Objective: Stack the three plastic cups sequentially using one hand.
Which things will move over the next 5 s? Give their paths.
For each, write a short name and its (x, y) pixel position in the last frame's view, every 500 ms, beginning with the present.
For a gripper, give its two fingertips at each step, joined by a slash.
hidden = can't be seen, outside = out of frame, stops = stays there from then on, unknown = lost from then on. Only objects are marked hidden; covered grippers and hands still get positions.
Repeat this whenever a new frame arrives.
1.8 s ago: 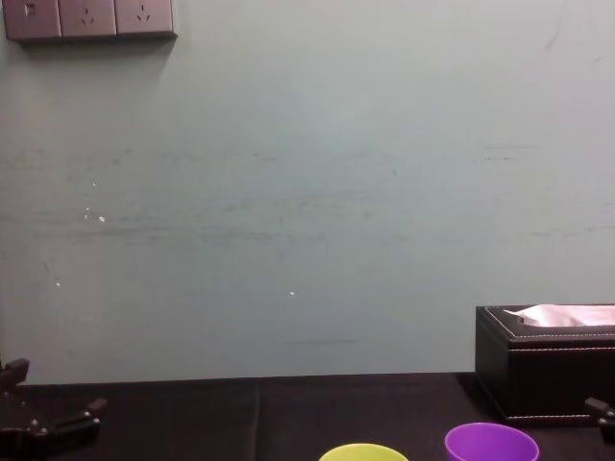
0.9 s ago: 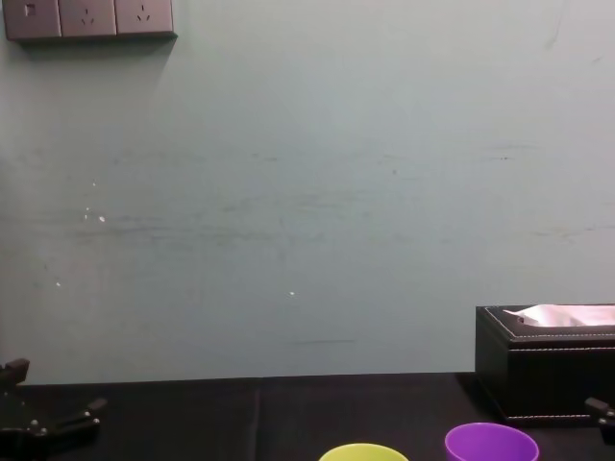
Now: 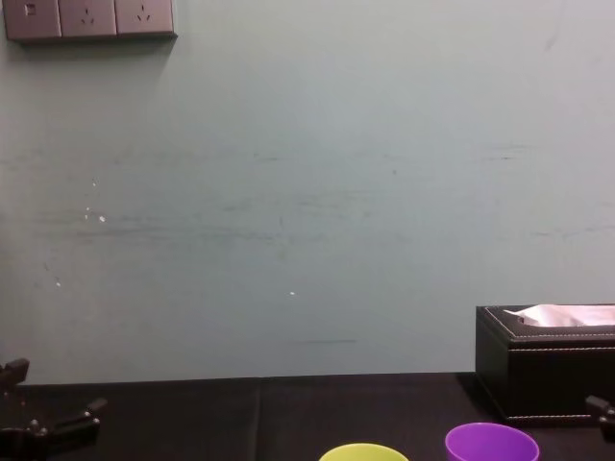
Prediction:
right gripper: (590, 403)/(613, 368) (608, 397)/(613, 365) outside outside outside outside outside outside outside outside outside

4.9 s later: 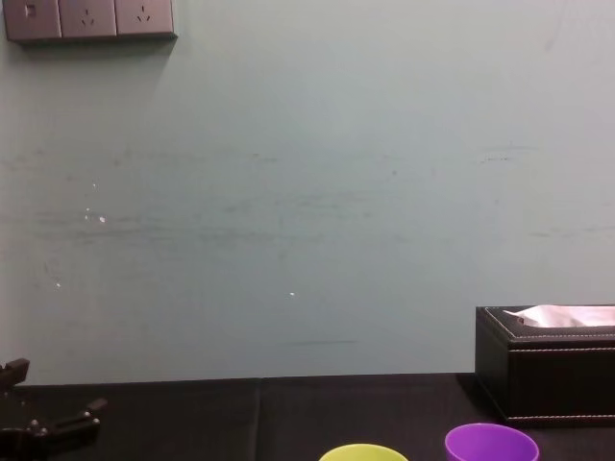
blue plastic cup: hidden hidden (482, 415) (417, 383) (385, 388) (365, 396) (362, 403) (361, 412) (359, 420) (361, 440) (364, 450)
right gripper: outside outside (437, 448)/(483, 413) (372, 394)/(416, 369) (342, 398)/(385, 373) (322, 407)/(367, 382) (321, 419)/(364, 391) (321, 433)/(363, 404) (318, 446)/(362, 414) (315, 449)/(363, 404) (319, 430)/(371, 381)

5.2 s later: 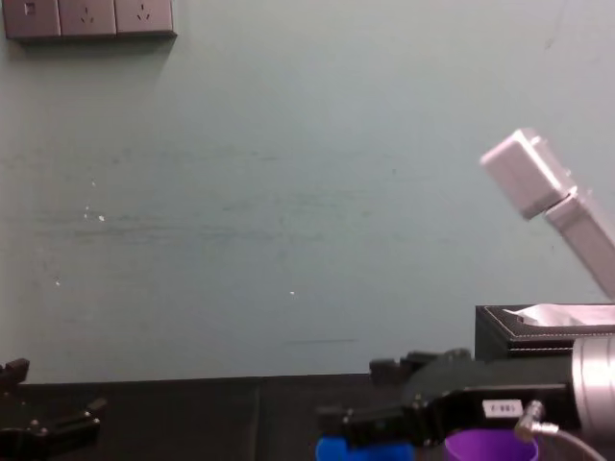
right gripper: (321, 420)/(374, 372) (425, 448)/(480, 400) outside outside outside outside outside (464, 459)/(524, 459) (452, 459)/(510, 459) (449, 459)/(506, 458) (449, 459)/(499, 459)

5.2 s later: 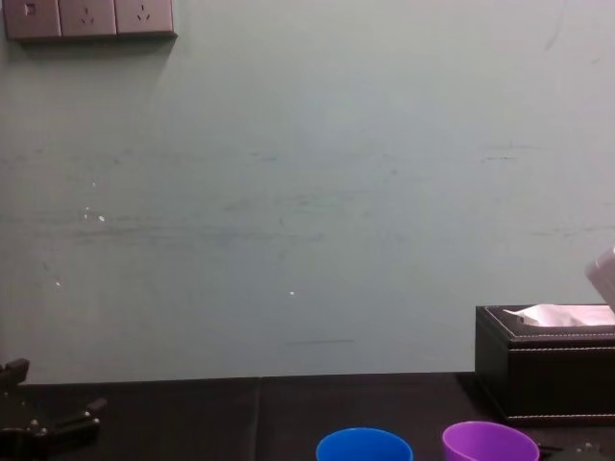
purple plastic cup: (490, 447) (479, 419) (449, 373) (404, 338) (383, 360) (366, 380) (365, 394) (362, 406) (361, 417) (362, 436) (364, 442)
right gripper: (450, 459)/(495, 459) (441, 444)/(483, 413) (410, 374)/(452, 352) (365, 336)/(407, 318) (344, 358)/(387, 338) (326, 379)/(370, 357) (324, 398)/(368, 373) (323, 415)/(366, 388) (322, 433)/(364, 404) (318, 440)/(374, 398) (361, 423)/(423, 383)

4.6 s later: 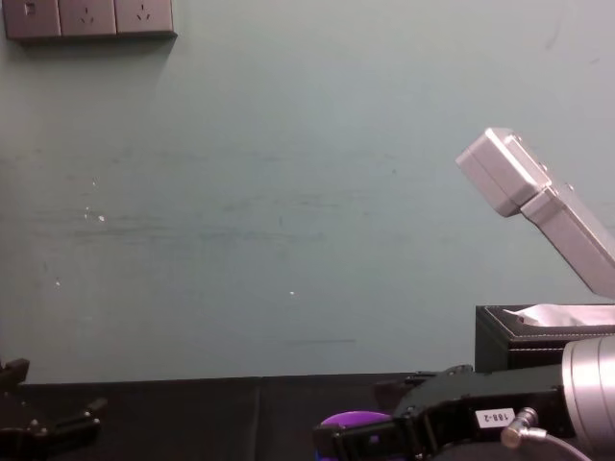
right gripper: (316, 441)/(378, 395) (372, 418)/(435, 380) (428, 396)/(492, 365) (445, 441)/(521, 409) (448, 449)/(524, 418) stops

